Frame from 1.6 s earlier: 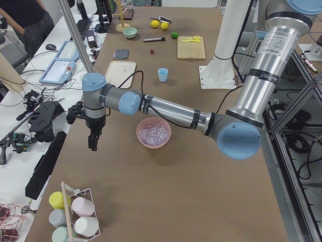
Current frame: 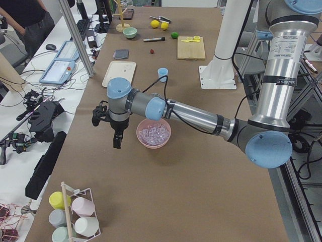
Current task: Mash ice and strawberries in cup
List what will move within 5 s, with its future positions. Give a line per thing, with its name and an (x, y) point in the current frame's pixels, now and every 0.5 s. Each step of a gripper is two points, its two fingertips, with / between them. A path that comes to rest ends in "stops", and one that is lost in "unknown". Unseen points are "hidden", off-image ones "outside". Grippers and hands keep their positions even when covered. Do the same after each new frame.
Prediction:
robot's left gripper: (118, 147)/(122, 132) (122, 142)/(126, 127) (129, 135)/(134, 121) (138, 133)/(145, 120) (143, 130)/(151, 120) (148, 130)/(155, 121) (151, 134)/(158, 125) (151, 133)/(159, 125) (152, 134)/(159, 126) (153, 133)/(158, 128) (154, 131)/(156, 128)

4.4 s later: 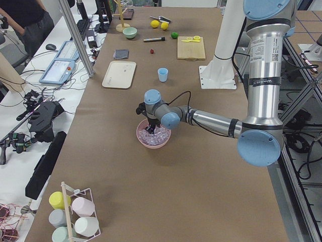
clear ice cube: (151, 134) (150, 131) (147, 128) (142, 122) (137, 117) (129, 99) (130, 84) (136, 71) (145, 65) (151, 67) (156, 69)
robot's left gripper: (153, 134)/(158, 127) (154, 131)/(156, 129) (153, 129)/(155, 126) (150, 126)/(152, 123) (142, 115)/(144, 113) (134, 99)/(137, 96) (134, 83)/(136, 80) (139, 69)/(140, 66) (148, 64)/(149, 61) (157, 64)/(158, 62) (159, 67)/(160, 65)

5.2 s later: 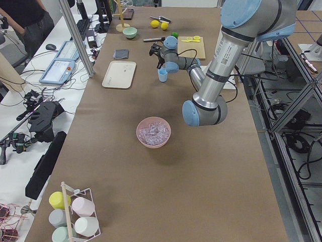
robot's left gripper: (158, 68)/(160, 66) (158, 71)/(161, 66) (153, 70)/(158, 60) (144, 76)/(150, 66) (137, 90)/(146, 80) (133, 106)/(144, 98) (132, 118)/(144, 110) (134, 126)/(146, 119) (135, 128)/(147, 121) (139, 129)/(151, 122) (144, 132)/(155, 126)

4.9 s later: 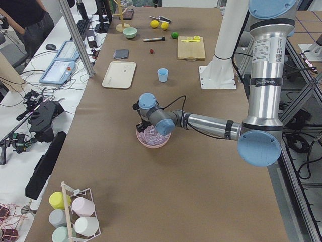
robot's left gripper: (143, 132)/(154, 126) (146, 132)/(157, 126) (147, 132)/(157, 126) (148, 131)/(156, 127) (150, 131)/(155, 128) (149, 131)/(153, 129) (144, 128)/(148, 126) (138, 114)/(141, 111) (133, 98)/(136, 95) (134, 83)/(137, 80) (144, 74)/(146, 72)

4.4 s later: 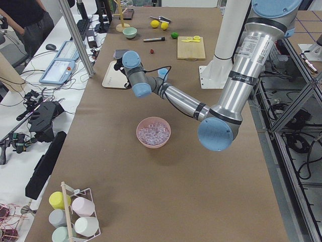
robot's left gripper: (133, 86)/(136, 83) (141, 76)/(144, 73) (151, 70)/(153, 68) (158, 68)/(160, 65) (159, 69)/(161, 66) (160, 70)/(162, 68) (160, 69)/(163, 65) (152, 70)/(159, 61) (144, 76)/(152, 67) (137, 92)/(147, 83) (138, 109)/(149, 101)

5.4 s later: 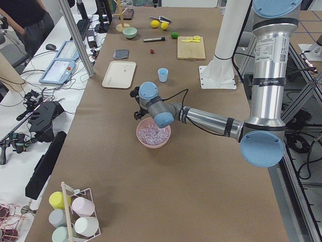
robot's left gripper: (140, 119)/(152, 111) (143, 126)/(155, 118) (148, 130)/(159, 122) (151, 132)/(162, 125) (154, 132)/(163, 126) (156, 132)/(163, 127) (157, 130)/(159, 128) (149, 123)/(152, 121) (139, 103)/(142, 100) (139, 83)/(142, 81) (146, 72)/(148, 70)

